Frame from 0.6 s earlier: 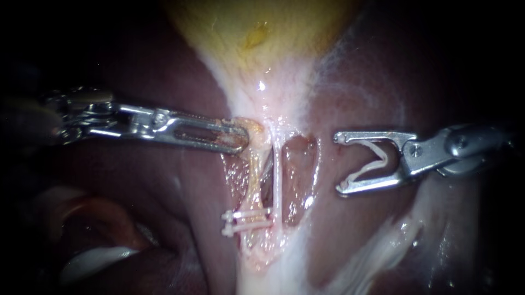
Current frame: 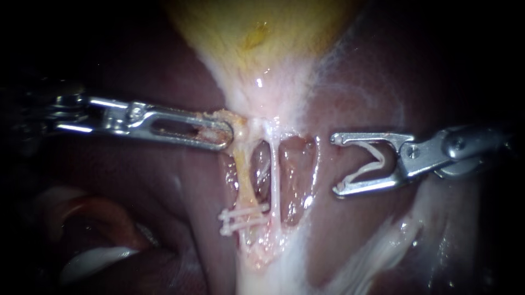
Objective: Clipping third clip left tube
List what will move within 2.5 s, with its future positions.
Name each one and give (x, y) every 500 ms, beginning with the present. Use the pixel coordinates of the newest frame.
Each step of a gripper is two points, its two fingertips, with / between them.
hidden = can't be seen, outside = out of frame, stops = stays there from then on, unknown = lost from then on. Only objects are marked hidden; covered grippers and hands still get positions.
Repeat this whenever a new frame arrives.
white surgical clip: (361, 163) (332, 168) (302, 173) (273, 178) (251, 182) (237, 185)
right gripper: (332, 138)/(335, 193) (305, 144)/(305, 196) (278, 151)/(275, 200) (250, 157)/(245, 204) (226, 165)/(222, 209) (212, 170)/(208, 211)

